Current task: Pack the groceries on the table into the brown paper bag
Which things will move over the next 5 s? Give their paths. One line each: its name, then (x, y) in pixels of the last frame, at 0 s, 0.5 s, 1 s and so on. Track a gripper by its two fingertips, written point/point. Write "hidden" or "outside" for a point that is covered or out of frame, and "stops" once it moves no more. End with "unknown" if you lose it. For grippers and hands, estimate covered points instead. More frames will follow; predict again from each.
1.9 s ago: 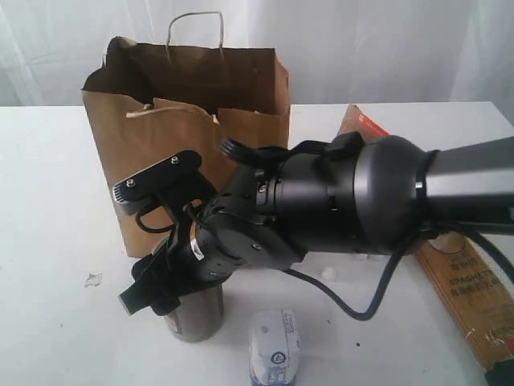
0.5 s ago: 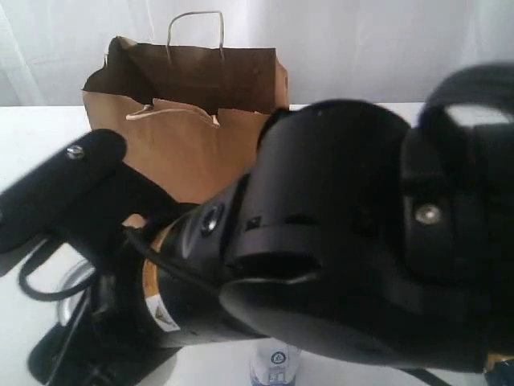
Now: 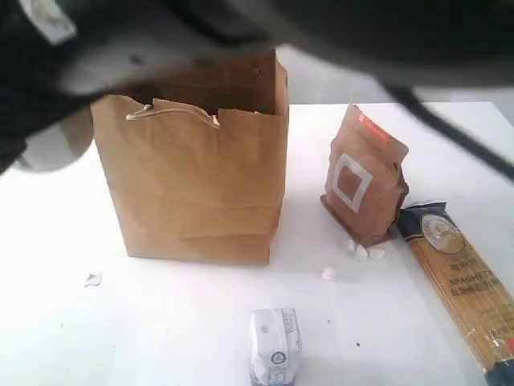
jar with silver lid: (44, 113) (143, 23) (194, 59) (197, 93) hidden hidden (201, 92) hidden hidden hidden hidden
robot's right gripper: outside/(21, 6) outside (133, 49)/outside (154, 72)/(215, 42) (162, 100)/(220, 79) (168, 94)/(227, 73) (171, 79)/(234, 57) (165, 79)/(235, 51) (171, 44)/(241, 14) outside (308, 143)/(351, 107)

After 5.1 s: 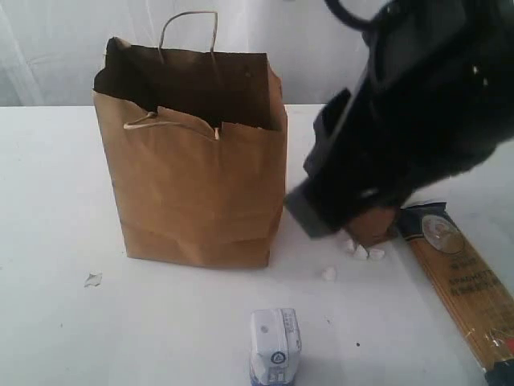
white and blue carton: (275, 348) (275, 348) (275, 348) (275, 348) (275, 348) (275, 348) (275, 348) (275, 348) (276, 349) (278, 347) (249, 321)
robot's right gripper: (316, 182)/(358, 144) (361, 334)/(394, 284) (340, 381)/(340, 381) (340, 341)/(340, 341) (303, 361)/(335, 288) (238, 350)/(293, 294) (240, 354)/(299, 299) (235, 360)/(300, 319) (243, 359)/(287, 331) (248, 358)/(287, 323) (203, 332)/(239, 287)

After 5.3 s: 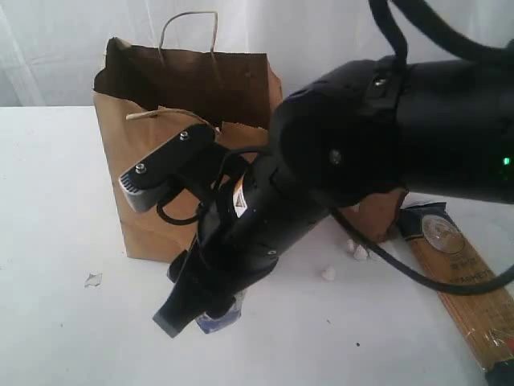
white and blue carton: (218, 298) (194, 259) (156, 167) (161, 118) (166, 69) (171, 19) (172, 39) (186, 83) (233, 87) (208, 95) (167, 84)
robot's right gripper: (183, 307)/(221, 261) (154, 269)/(193, 222) (109, 170)/(159, 124) outside/(58, 63) outside (132, 1)/outside (129, 27)/outside (148, 87)/(185, 57) (200, 95)/(232, 64) (173, 92)/(208, 65) (126, 78)/(166, 55)

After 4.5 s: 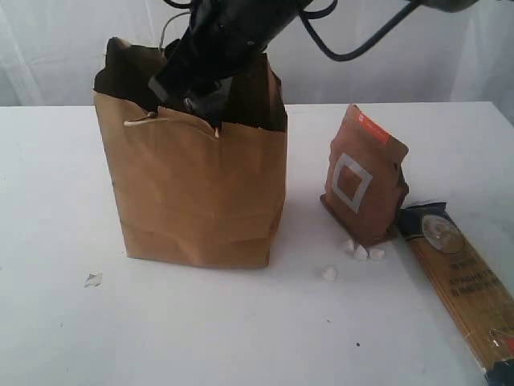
white and blue carton: (208, 95) (167, 84) (151, 92) hidden hidden hidden hidden hidden hidden hidden hidden
robot's right gripper: (173, 92)/(208, 65) (126, 78)/(166, 55) (111, 99)/(150, 75) (99, 89)/(147, 62) (116, 87)/(163, 56) (146, 33)/(192, 4) (238, 11)/outside (360, 65)/(418, 26) (340, 268)/(373, 235) (323, 285)/(354, 269) (316, 275)/(345, 263)

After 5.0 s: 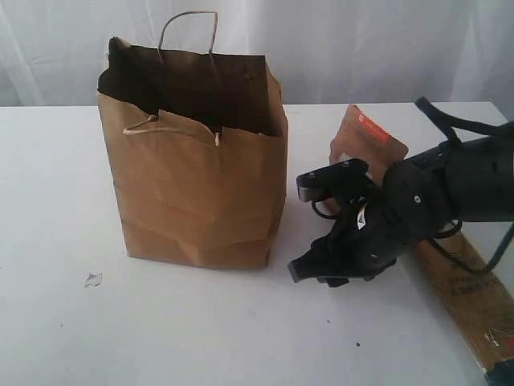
small white candy: hidden hidden hidden hidden hidden hidden hidden hidden (327, 162) (327, 155) (327, 140)
robot's right gripper: (316, 275)/(345, 263) (312, 285)/(341, 272) (317, 282)/(331, 276) (320, 272)/(324, 270) (323, 258)/(327, 256) (324, 232)/(328, 230) (324, 207)/(327, 205) (323, 187)/(327, 185) (324, 170)/(328, 169) (323, 166)/(327, 164) (322, 150)/(326, 148)

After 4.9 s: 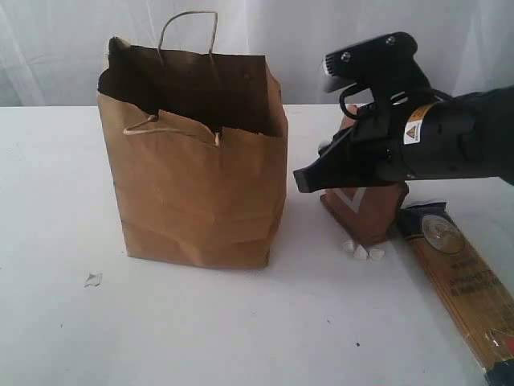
small white candy: (326, 148) (331, 107) (334, 83) hidden hidden hidden (241, 11) (202, 22) (166, 42) (138, 59) hidden
robot's right gripper: (323, 158)/(327, 156) (327, 117)/(331, 115) (333, 83)/(338, 82) (321, 43)/(325, 41) outside outside (233, 25)/(238, 24) (194, 38)/(198, 36) (150, 47)/(155, 45) (134, 73)/(146, 68) (121, 43)/(160, 27)

